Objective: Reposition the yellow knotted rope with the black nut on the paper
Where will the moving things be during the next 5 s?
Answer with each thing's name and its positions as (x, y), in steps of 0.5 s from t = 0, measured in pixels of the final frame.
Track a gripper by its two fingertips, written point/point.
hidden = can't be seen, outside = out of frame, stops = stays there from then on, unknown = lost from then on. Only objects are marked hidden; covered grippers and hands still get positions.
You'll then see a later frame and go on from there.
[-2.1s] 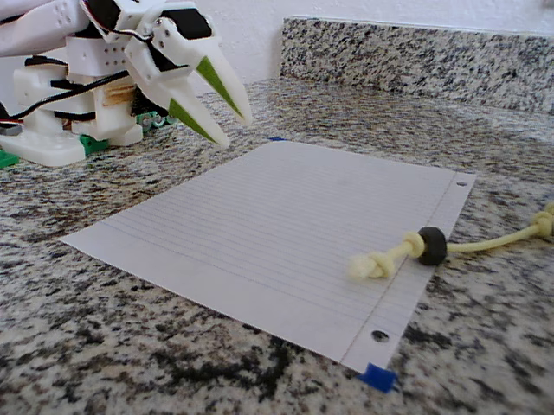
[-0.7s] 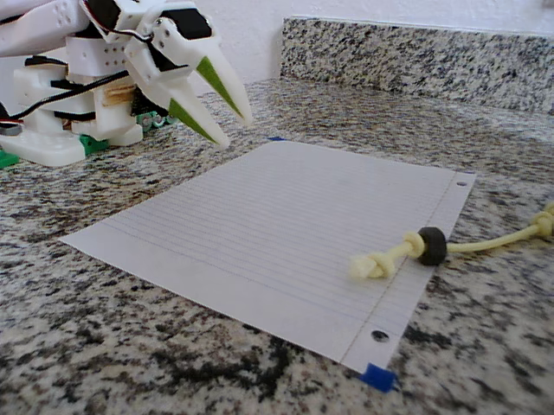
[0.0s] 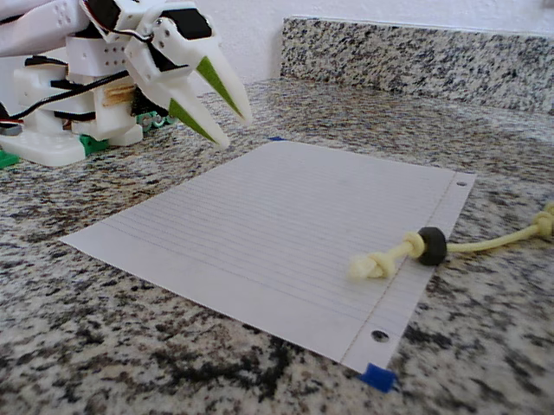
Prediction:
white and green gripper: (227, 146)/(248, 124) (272, 127)/(299, 106) (318, 107)/(350, 88) (341, 131)/(377, 119) (350, 184)/(387, 184) (357, 229)/(395, 239) (361, 242)/(399, 255) (366, 256)/(402, 271) (366, 264)/(400, 279) (363, 265)/(390, 277) (354, 266)/(381, 281)

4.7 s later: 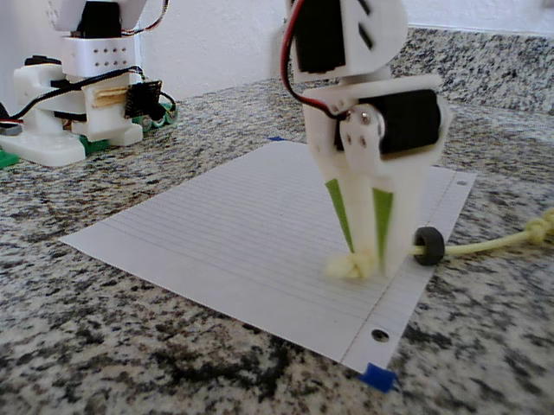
yellow knotted rope with black nut: (441, 246) (438, 246) (435, 246) (430, 247) (429, 247) (429, 247) (418, 239) (390, 219) (362, 198) (296, 186) (205, 180)
white and green gripper: (361, 265)/(386, 277) (349, 266)/(377, 284) (339, 265)/(371, 288) (339, 258)/(375, 280) (328, 261)/(365, 287) (320, 265)/(354, 294) (306, 241)/(339, 270) (275, 183)/(305, 211) (244, 125)/(271, 153) outside outside

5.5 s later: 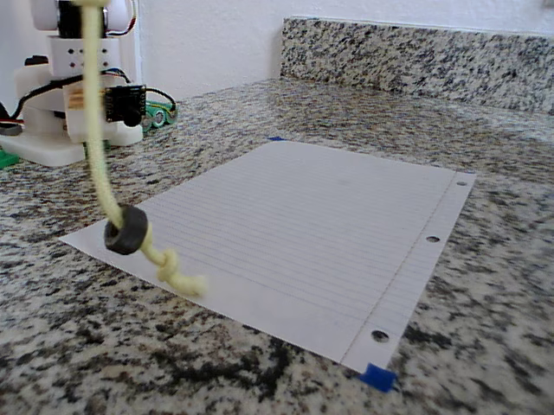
yellow knotted rope with black nut: (114, 173) (186, 147) (205, 167) (224, 186) (242, 206) stops
white and green gripper: outside (279, 26)/(291, 12) (290, 38)/(302, 26) (301, 50)/(313, 40) (312, 61)/(325, 54) (242, 98)/(272, 93) (184, 131)/(227, 128) (164, 166)/(211, 164) (165, 203)/(212, 202) (167, 234)/(213, 233) (168, 236)/(213, 235)

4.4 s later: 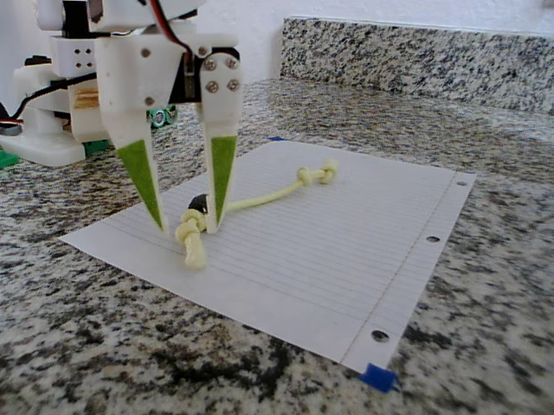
yellow knotted rope with black nut: (242, 206) (242, 206) (242, 206) (242, 206) (240, 206) (233, 181) (220, 118) (206, 55) (192, 52) (186, 87) (209, 110)
white and green gripper: (166, 233)/(213, 233) (168, 236)/(213, 234) (168, 239)/(211, 238) (166, 243)/(207, 242) (166, 246)/(200, 244) (166, 248)/(197, 246) outside outside outside outside outside

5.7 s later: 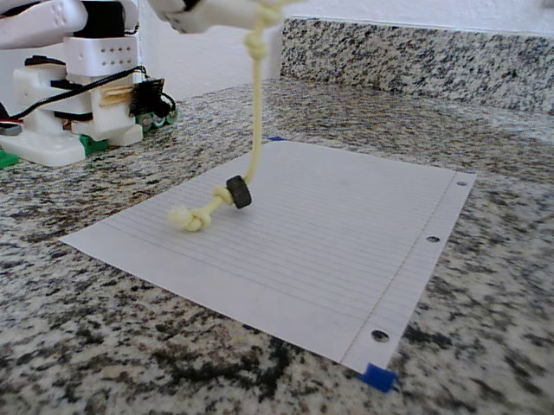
yellow knotted rope with black nut: (241, 143) (243, 155) (247, 169) (258, 194) stops
white and green gripper: (279, 21)/(288, 2) (280, 62)/(297, 47) (285, 91)/(306, 80) (304, 70)/(311, 62) (279, 89)/(285, 80) (254, 108)/(260, 98) (237, 125)/(243, 116) (229, 138)/(235, 133) (234, 140)/(239, 134) stops

